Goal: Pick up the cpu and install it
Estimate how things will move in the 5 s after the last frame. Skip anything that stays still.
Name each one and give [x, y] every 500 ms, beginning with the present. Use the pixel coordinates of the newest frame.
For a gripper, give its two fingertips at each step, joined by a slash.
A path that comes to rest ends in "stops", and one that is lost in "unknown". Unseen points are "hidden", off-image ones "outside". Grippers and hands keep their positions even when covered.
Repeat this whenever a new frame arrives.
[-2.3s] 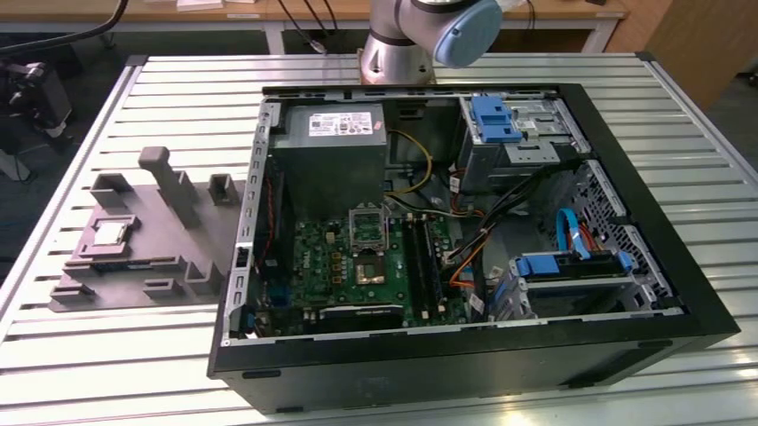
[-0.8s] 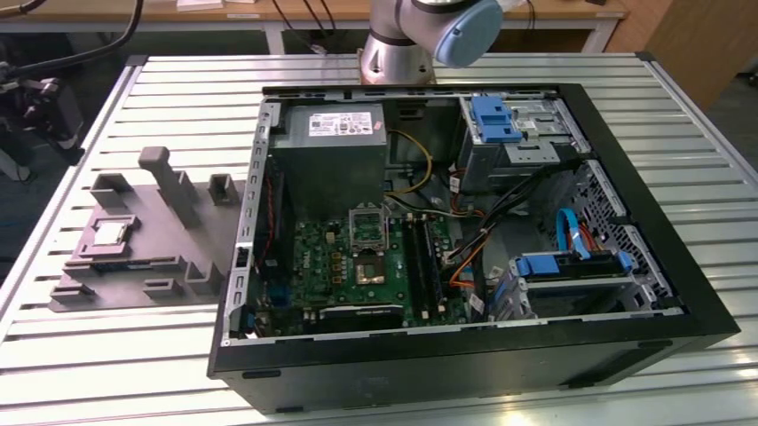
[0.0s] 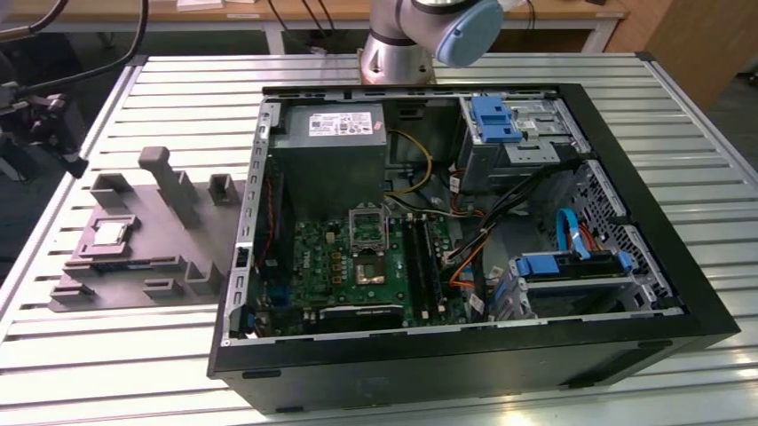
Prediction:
gripper: [87, 182]/[45, 184] [91, 187]/[50, 189] [95, 192]/[54, 194] [99, 196]/[58, 198] [102, 200]/[62, 202] [103, 201]/[63, 203] [103, 201]/[63, 203] [103, 201]/[64, 203] [104, 202]/[64, 204] [106, 206]/[67, 207] [109, 211]/[70, 213]

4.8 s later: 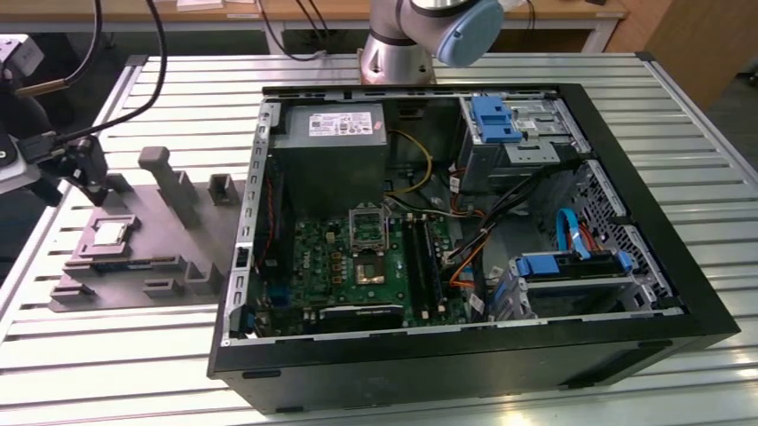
gripper: [108, 209]/[68, 211] [115, 214]/[77, 216] [120, 218]/[81, 220] [123, 222]/[85, 224] [125, 224]/[87, 226] [125, 224]/[87, 226] [125, 224]/[87, 226] [125, 227]/[87, 229] [129, 233]/[92, 235] [132, 236]/[96, 239] [134, 238]/[98, 240]

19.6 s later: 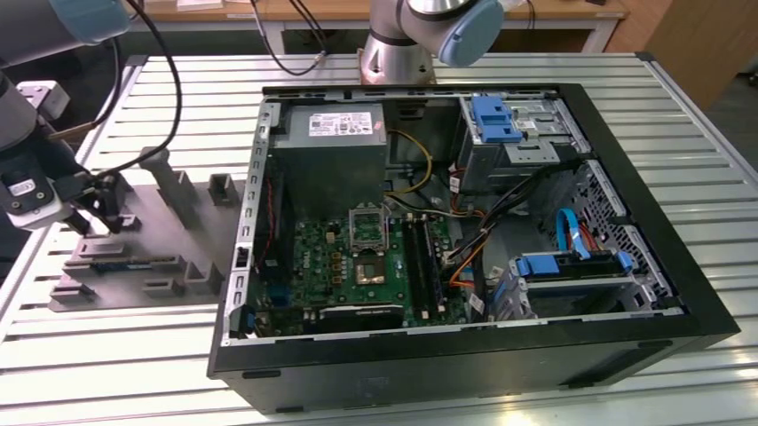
silver CPU chip: [100, 226] [98, 224] [96, 223] [95, 221] [92, 219] [91, 218] [89, 215] [86, 213] [81, 207] [74, 200] [66, 193]
gripper: [124, 235]/[96, 238] [122, 233]/[94, 235] [120, 231]/[92, 233] [119, 230]/[91, 232] [117, 228]/[89, 230] [116, 227]/[87, 229] [114, 225]/[85, 227] [112, 222]/[83, 224] [106, 216]/[77, 218] [100, 209]/[69, 211] [92, 201]/[61, 203]

